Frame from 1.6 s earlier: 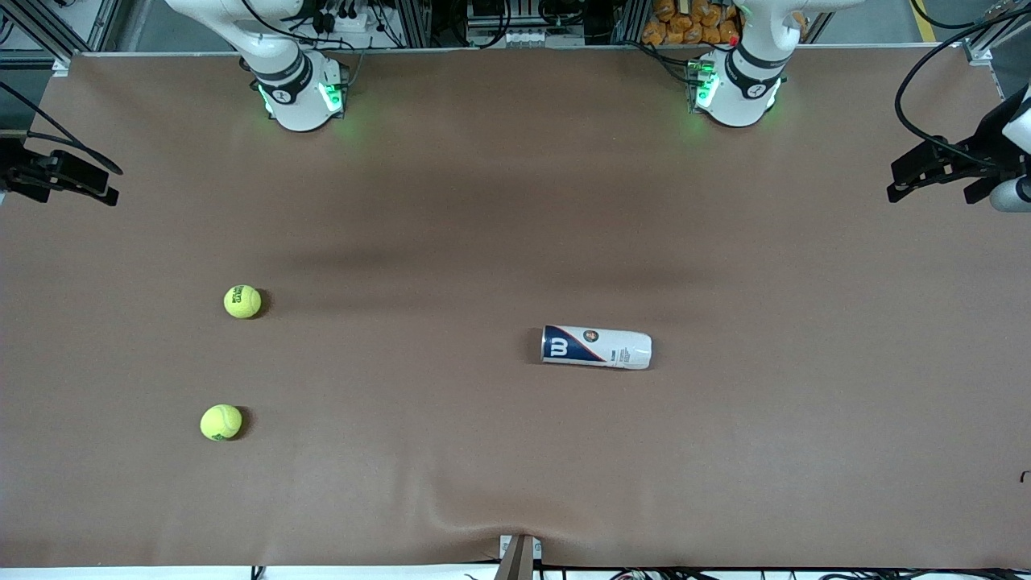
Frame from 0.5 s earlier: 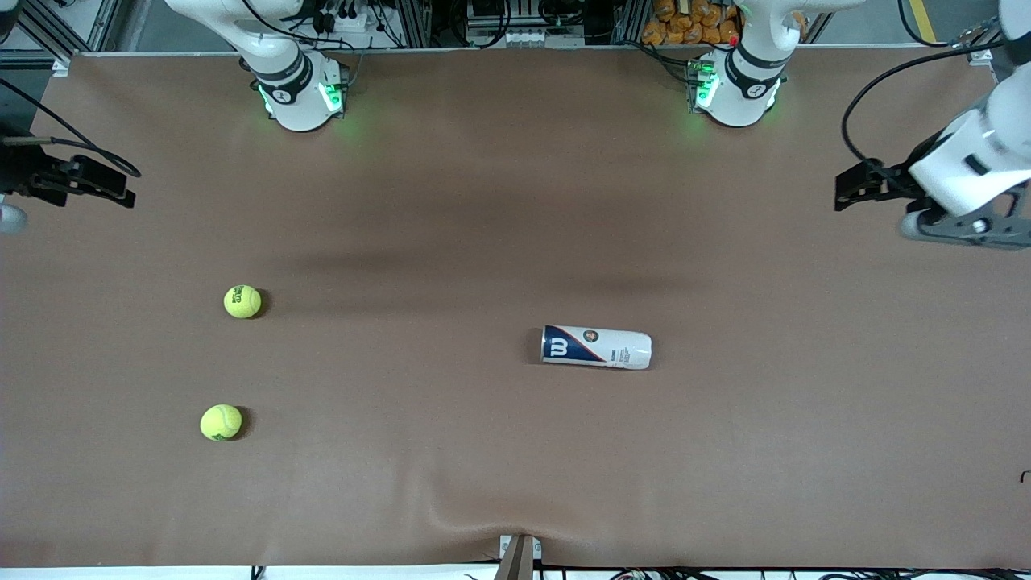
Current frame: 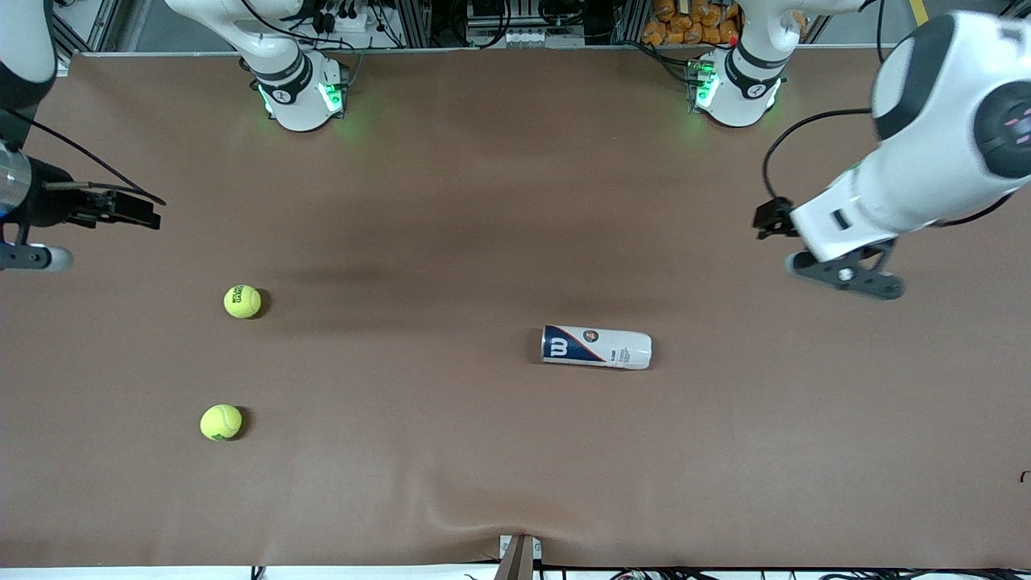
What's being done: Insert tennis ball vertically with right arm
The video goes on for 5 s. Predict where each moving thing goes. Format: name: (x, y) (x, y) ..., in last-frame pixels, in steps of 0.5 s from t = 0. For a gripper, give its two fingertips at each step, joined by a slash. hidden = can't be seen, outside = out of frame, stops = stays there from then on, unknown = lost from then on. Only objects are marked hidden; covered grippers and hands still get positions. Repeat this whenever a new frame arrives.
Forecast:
white and blue tennis ball can: (596, 346) (596, 346) (596, 346) (596, 346) (596, 346) (596, 346) (596, 346) (592, 349) (588, 352) (573, 352) (543, 346)
robot's left gripper: (762, 234)/(821, 251) (682, 251)/(726, 286) (663, 296)/(685, 344) (628, 304)/(637, 352) (615, 313)/(619, 359) (592, 323)/(592, 365) (597, 328)/(595, 370) (593, 332)/(592, 373) (596, 345)/(594, 373) (564, 337)/(564, 365) (555, 338)/(553, 368)
robot's right gripper: (98, 222)/(157, 222) (128, 241)/(182, 243) (150, 250)/(197, 254) (176, 259)/(220, 263) (189, 262)/(232, 267) (202, 278)/(243, 282) (205, 297)/(246, 301) (218, 299)/(257, 303) (221, 302)/(260, 306) (232, 303)/(259, 306) (222, 304)/(250, 306)

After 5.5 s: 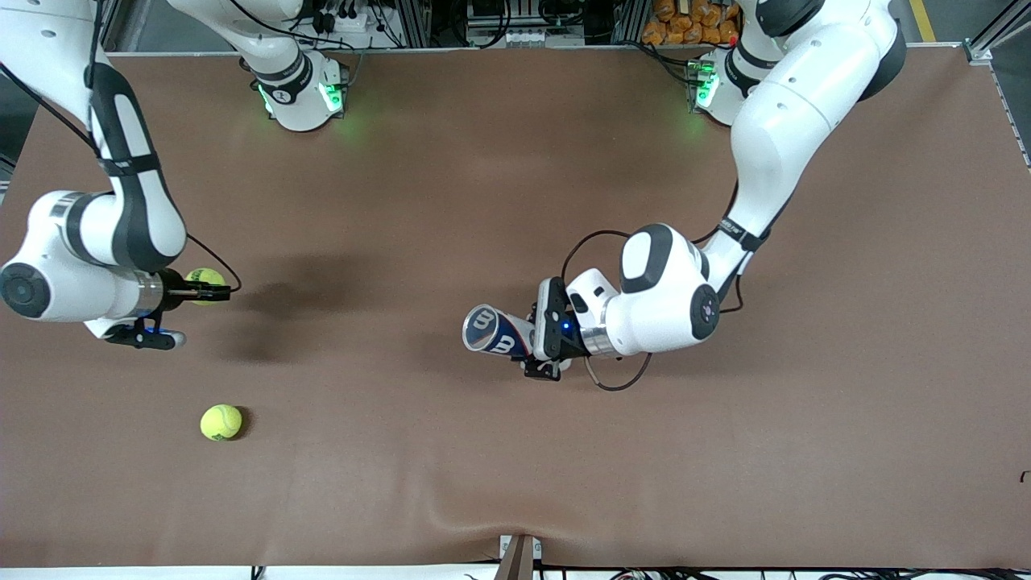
white and blue tennis ball can: (512, 337) (489, 324) (464, 306) (457, 300) (449, 292) stops
yellow tennis ball: (205, 285) (185, 281) (232, 275) (319, 265) (385, 266) (419, 269) (439, 264) (439, 268) (438, 273) (441, 277) (443, 281)
robot's left gripper: (516, 329)/(513, 360) (490, 318)/(486, 347) (461, 299)/(457, 325) (451, 293)/(448, 318) (442, 285)/(439, 309) stops
robot's right gripper: (197, 287)/(226, 290) (176, 284)/(206, 288) (226, 276)/(257, 287) (322, 259)/(352, 276) (380, 262)/(405, 285) (414, 264)/(434, 290) (427, 255)/(446, 281) (418, 249)/(445, 288) (339, 267)/(368, 307) (243, 309)/(287, 332) (189, 366)/(239, 363)

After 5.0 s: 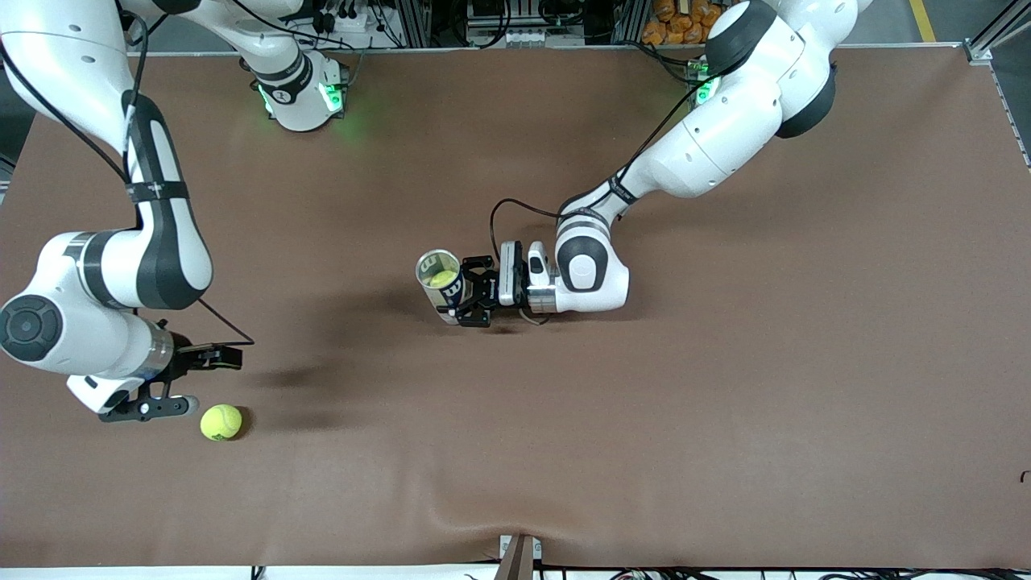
yellow tennis ball: (221, 422) (221, 422) (221, 422) (223, 422) (229, 419) (287, 374) (345, 329) (383, 299) (411, 276) (437, 258) (437, 267)
robot's right gripper: (185, 371)/(236, 365) (176, 420)/(224, 397) (181, 435)/(227, 412) (199, 432)/(242, 412) (208, 431)/(238, 417) (222, 415)/(253, 404) (309, 345)/(341, 346) (403, 276)/(433, 289) (425, 245)/(455, 262) (423, 248)/(452, 265) (415, 246)/(456, 271)

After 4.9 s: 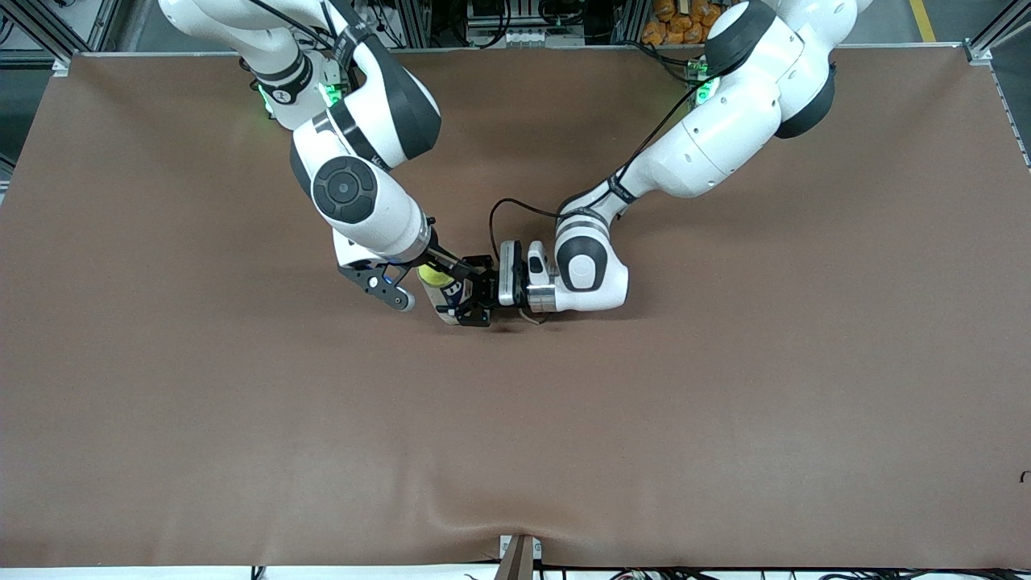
yellow tennis ball: (437, 267) (440, 267) (440, 266) (442, 272) (447, 280) (449, 284) stops
robot's left gripper: (438, 277)/(436, 308) (439, 276)/(436, 309) (442, 270)/(438, 311) (442, 270)/(438, 311) (442, 272)/(439, 312) (456, 286)/(455, 327) (468, 283)/(467, 323) (495, 280)/(494, 322) (550, 288)/(545, 330) (593, 298)/(586, 342) (628, 305)/(622, 349)
robot's right gripper: (416, 246)/(456, 271) (406, 254)/(446, 280) (400, 244)/(444, 268) (398, 243)/(440, 265) (386, 252)/(430, 277) (303, 272)/(353, 292) (198, 285)/(251, 288) (94, 250)/(156, 247) (68, 200)/(133, 197) (55, 198)/(120, 200) (51, 204)/(117, 206)

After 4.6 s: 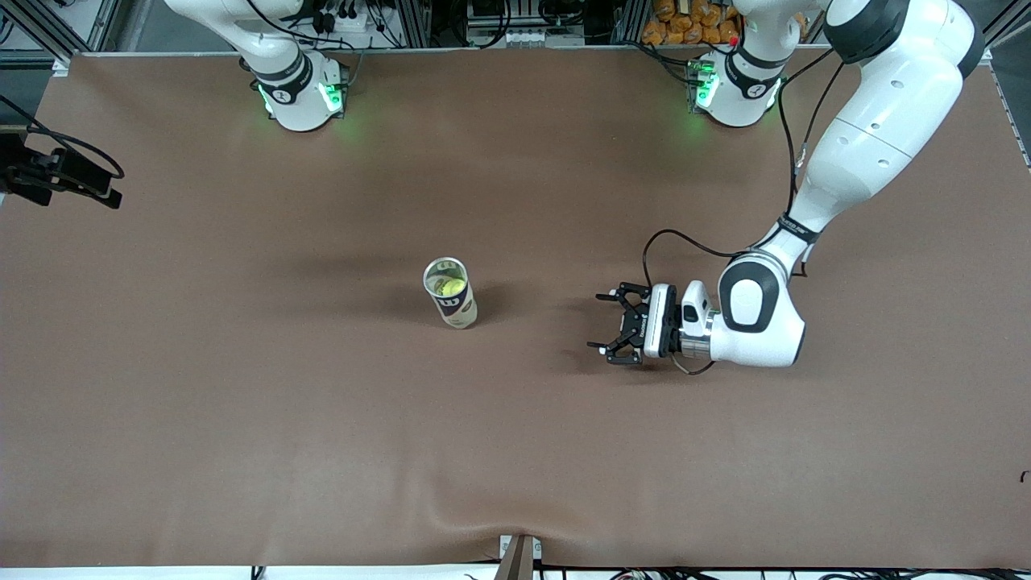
robot's left gripper: (596, 299)/(589, 343) (636, 306)/(631, 351) (680, 294)/(688, 340) (748, 292)/(782, 330) (797, 248)/(850, 266) (886, 203)/(952, 207) (897, 202)/(963, 204) (894, 174)/(962, 176) (879, 183)/(945, 183) (871, 189)/(936, 188) (882, 190)/(948, 189)

